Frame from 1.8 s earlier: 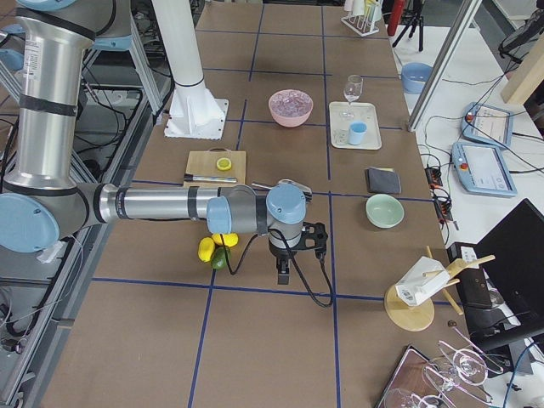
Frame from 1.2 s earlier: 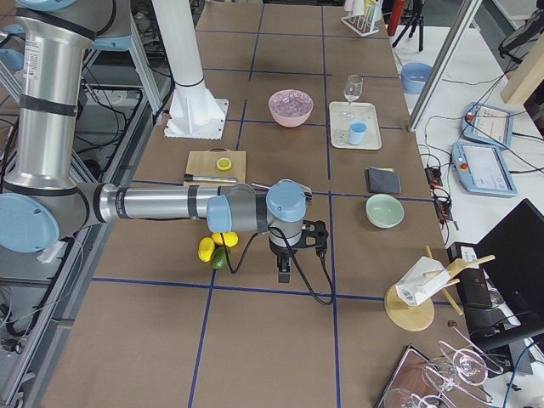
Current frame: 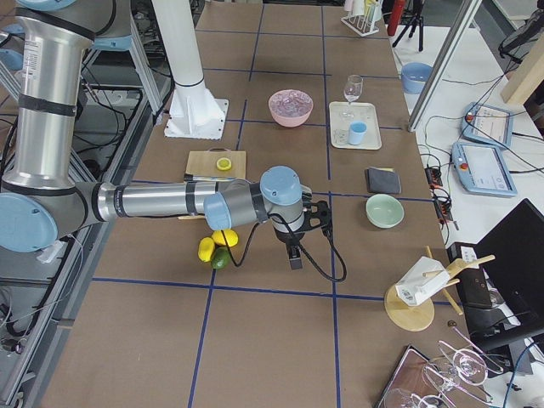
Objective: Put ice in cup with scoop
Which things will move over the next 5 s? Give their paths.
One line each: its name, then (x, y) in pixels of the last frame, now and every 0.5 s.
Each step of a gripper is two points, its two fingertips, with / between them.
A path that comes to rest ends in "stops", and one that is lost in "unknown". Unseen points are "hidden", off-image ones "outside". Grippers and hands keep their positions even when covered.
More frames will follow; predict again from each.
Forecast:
robot's left gripper: outside outside (332, 3)/(322, 9) (325, 32)/(311, 35) (315, 62)/(299, 63) (299, 86)/(282, 86) (294, 99)/(276, 99) stops
robot's right gripper: (293, 235)/(298, 263) (296, 231)/(302, 259) (307, 217)/(314, 243) (315, 203)/(321, 227) (315, 195)/(321, 219) (316, 187)/(320, 210) (310, 173)/(313, 196) (299, 162)/(299, 183) (280, 166)/(277, 184) (265, 174)/(262, 190) (264, 181)/(261, 194)

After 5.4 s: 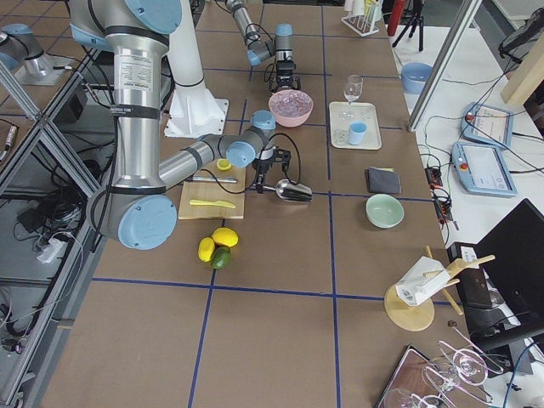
metal ice scoop: (289, 190) (289, 187) (290, 183) (293, 170) (295, 152) (294, 134) (288, 111) (286, 110) stops
robot's right gripper: (262, 183)/(261, 192) (261, 184)/(259, 192) (260, 183)/(260, 187) (262, 171)/(262, 175) (270, 166)/(273, 169) (272, 140)/(275, 143) (268, 120)/(271, 122) (265, 114)/(269, 116) (269, 113)/(273, 114) stops

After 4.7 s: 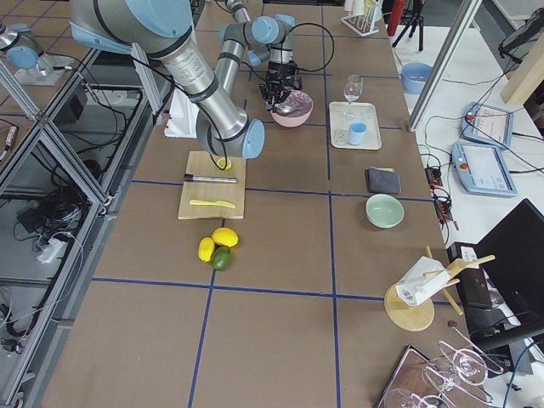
metal ice scoop: (283, 108) (284, 107) (286, 106) (289, 105) (291, 104) (292, 103) (295, 103) (305, 102) (315, 101) (324, 107) (333, 116)
robot's right gripper: (269, 111)/(273, 112) (270, 110)/(275, 111) (274, 112)/(278, 113) (274, 115)/(278, 116) (274, 120)/(278, 121) (274, 123)/(278, 124) (274, 121)/(278, 123) (277, 116)/(281, 118) (292, 117)/(295, 119) (310, 119)/(313, 121) (327, 125)/(331, 127)

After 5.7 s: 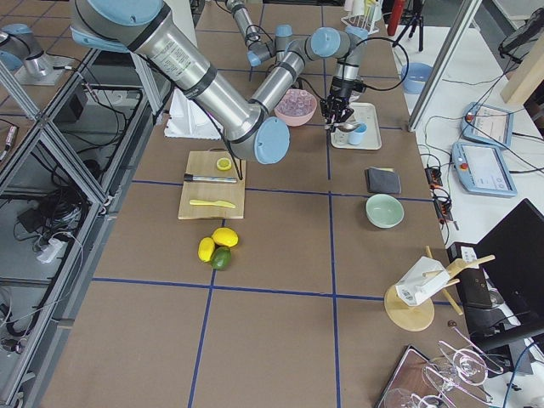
metal ice scoop: (344, 127) (344, 124) (345, 122) (346, 121) (352, 117) (362, 112) (352, 129) (335, 153) (320, 175) (305, 188) (294, 196)
robot's right gripper: (327, 131)/(331, 133) (328, 128)/(332, 129) (330, 124)/(335, 125) (330, 124)/(335, 125) (331, 122)/(335, 124) (339, 114)/(343, 117) (325, 125)/(327, 128) (298, 154)/(299, 158) (284, 181)/(284, 185) (269, 192)/(269, 196) (262, 196)/(262, 200)

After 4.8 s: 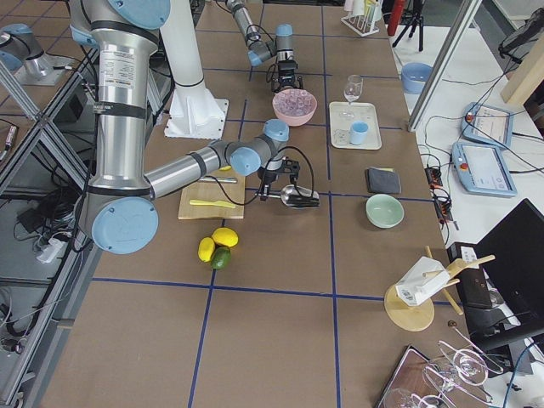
robot's left gripper: (297, 100)/(279, 102) (297, 100)/(279, 102) (297, 101)/(279, 102) (296, 101)/(279, 102) (297, 100)/(280, 102) (304, 95)/(286, 97) (318, 81)/(302, 85) (331, 59)/(315, 64) (343, 20)/(332, 26) outside outside
robot's right gripper: (264, 195)/(263, 199) (260, 196)/(259, 200) (258, 197)/(258, 201) (259, 190)/(259, 202) (274, 176)/(274, 193) (295, 181)/(298, 200) (303, 197)/(311, 217) (291, 229)/(301, 252) (280, 244)/(286, 271) stops

